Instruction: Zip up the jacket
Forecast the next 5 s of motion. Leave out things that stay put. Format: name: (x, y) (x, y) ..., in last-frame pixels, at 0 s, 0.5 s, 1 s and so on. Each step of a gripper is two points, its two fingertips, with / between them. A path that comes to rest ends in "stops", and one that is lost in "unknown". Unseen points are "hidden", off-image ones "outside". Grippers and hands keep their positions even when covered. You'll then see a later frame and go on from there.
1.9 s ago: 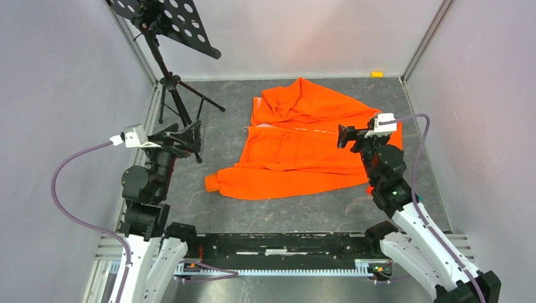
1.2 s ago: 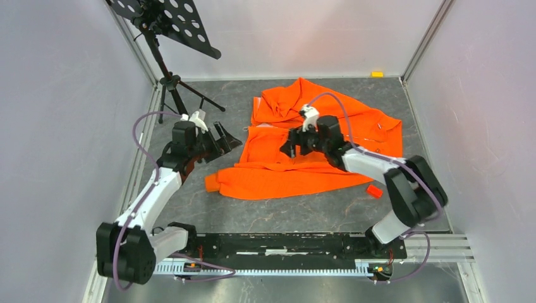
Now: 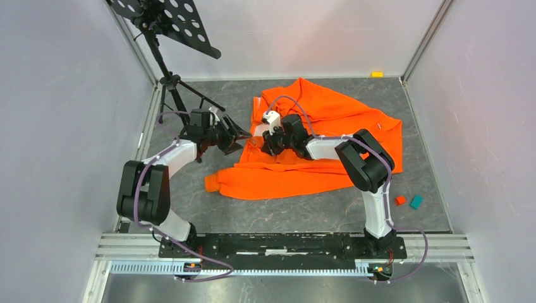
robot's left gripper: (243, 146)/(250, 136) (250, 139)/(253, 133) (251, 145)/(255, 140) (248, 143)/(253, 138) (252, 146)/(256, 143) (254, 157)/(254, 157) (253, 163)/(253, 163) (250, 160)/(253, 157) (253, 161)/(253, 161) stops
robot's right gripper: (262, 149)/(265, 146) (262, 151)/(265, 148) (262, 151)/(265, 148) (262, 152)/(265, 150) (261, 153)/(264, 150) (259, 144)/(266, 138) (260, 154)/(265, 149) (261, 158)/(263, 156) (253, 151)/(264, 145) (247, 147)/(257, 144) (241, 147)/(244, 146)

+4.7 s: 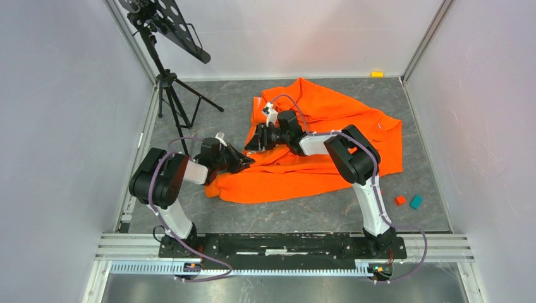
robot's left gripper: (254, 161)/(254, 161) (254, 161)/(254, 161) (253, 161)/(253, 161) (253, 161)/(253, 161) (253, 161)/(253, 161) (253, 161)/(253, 161) (253, 162)/(253, 162) (245, 164)/(248, 160) (241, 151)/(246, 144) (235, 153)/(241, 146) (238, 158)/(244, 152)
robot's right gripper: (246, 148)/(252, 147) (245, 146)/(246, 145) (255, 137)/(257, 132) (255, 155)/(255, 151) (256, 153)/(256, 147) (254, 155)/(254, 151) (255, 160)/(256, 154) (258, 155)/(258, 155) (259, 147)/(259, 147) (259, 167)/(262, 157) (257, 160)/(259, 148)

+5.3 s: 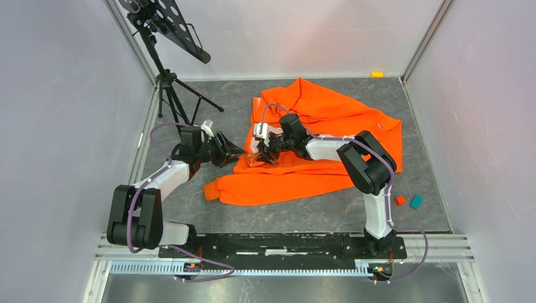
robot's left gripper: (238, 158)/(244, 152) (239, 157)/(245, 151) (239, 156)/(245, 150) (238, 155)/(246, 147) (239, 155)/(247, 145) (239, 154)/(247, 144) (240, 153)/(248, 144) (243, 146)/(249, 138) (240, 133)/(244, 128) (240, 125)/(245, 122) (245, 116)/(249, 115)
robot's right gripper: (256, 159)/(258, 147) (256, 154)/(257, 150) (257, 158)/(259, 150) (258, 155)/(259, 150) (257, 157)/(258, 146) (258, 162)/(257, 151) (262, 157)/(262, 156) (262, 151)/(262, 151) (261, 141)/(261, 141) (257, 139)/(257, 139) (254, 143)/(254, 143)

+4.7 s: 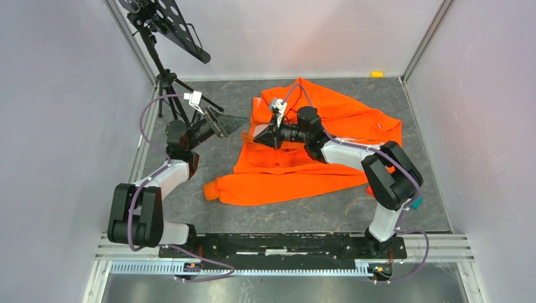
robot's left gripper: (243, 117)/(247, 118) (247, 125)/(251, 123) (245, 139)/(251, 138) (247, 145)/(252, 144) (247, 147)/(252, 146) (242, 144)/(251, 146) (243, 148)/(250, 151) (240, 148)/(249, 152) (242, 143)/(252, 147) stops

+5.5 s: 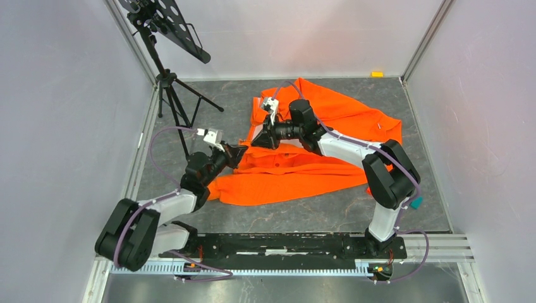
robot's left gripper: (246, 145)/(246, 145) (247, 161)/(247, 161) (252, 163)/(252, 163) (252, 164)/(252, 164) (252, 165)/(252, 165) (252, 166)/(252, 166) (252, 167)/(252, 167) (252, 166)/(252, 166) (252, 165)/(252, 165) (251, 164)/(251, 164) (251, 147)/(251, 147)
robot's right gripper: (252, 143)/(252, 143) (258, 135)/(262, 129) (258, 109)/(262, 103) (255, 121)/(256, 120) (254, 136)/(257, 132) (259, 124)/(264, 120) (256, 119)/(261, 114) (254, 124)/(259, 116) (254, 125)/(256, 120) (255, 122)/(255, 122) (255, 115)/(255, 115)

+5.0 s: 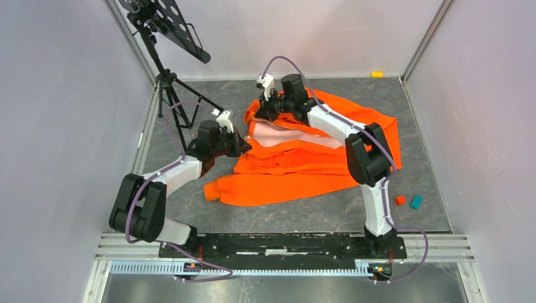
robot's right gripper: (255, 115)/(255, 115) (257, 125)/(257, 125) (264, 136)/(264, 136) (258, 136)/(258, 136) (259, 138)/(259, 138) stops

